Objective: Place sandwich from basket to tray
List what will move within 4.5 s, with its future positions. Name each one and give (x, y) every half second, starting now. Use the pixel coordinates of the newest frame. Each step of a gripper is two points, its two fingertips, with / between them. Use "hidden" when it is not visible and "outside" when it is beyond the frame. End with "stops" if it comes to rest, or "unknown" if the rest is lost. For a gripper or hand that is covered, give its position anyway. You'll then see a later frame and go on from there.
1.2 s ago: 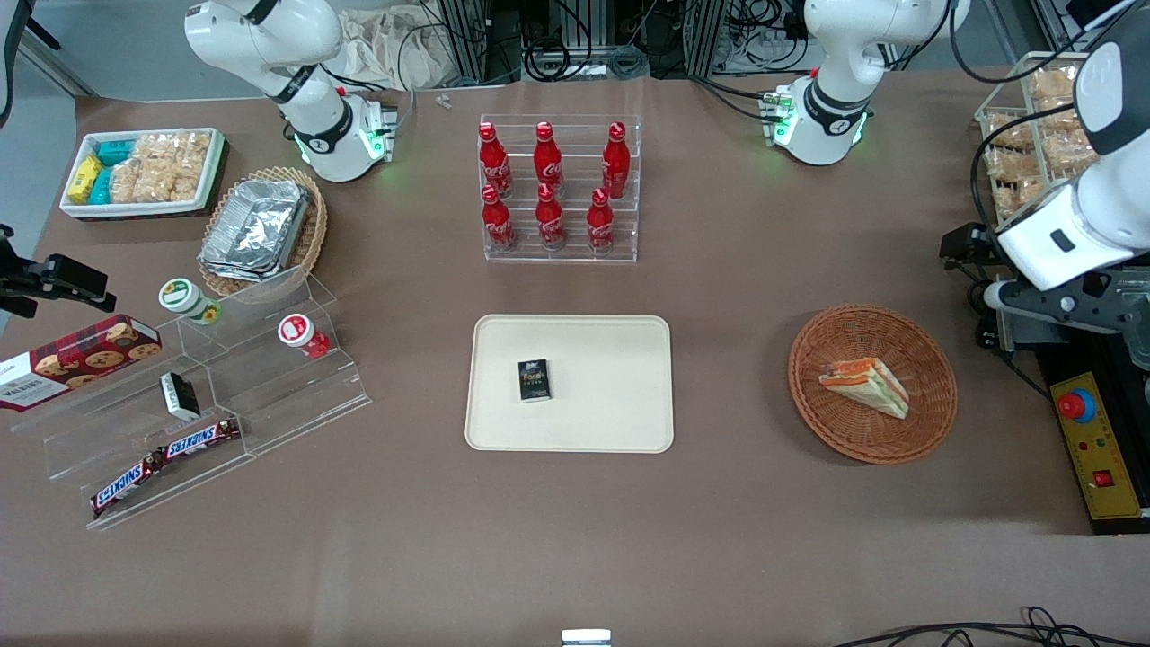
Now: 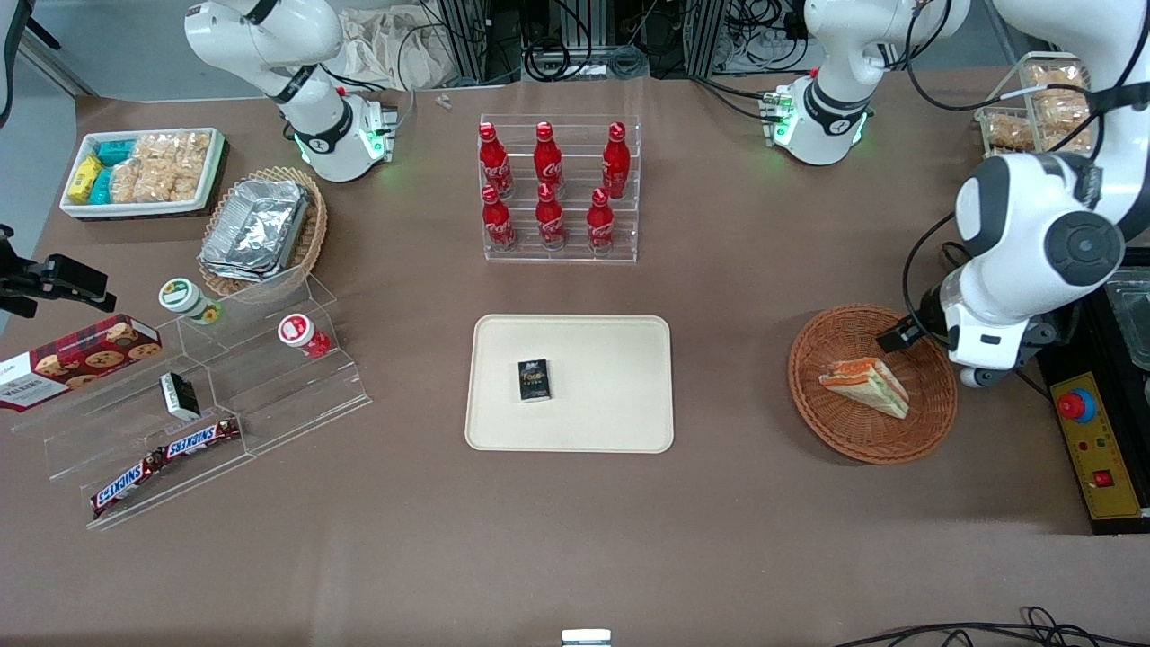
wrapped triangular sandwich: (868, 385) (868, 385) (868, 385) (868, 385) (868, 383) (871, 383) (886, 366) hidden hidden hidden
gripper: (884, 348)/(924, 314) (874, 384)/(886, 337) (876, 390)/(884, 342) (882, 395)/(888, 345) (865, 395)/(873, 347) (868, 387)/(871, 366) (895, 364)/(900, 353) (768, 326)/(779, 321) (645, 342)/(655, 341) (627, 373)/(645, 371)

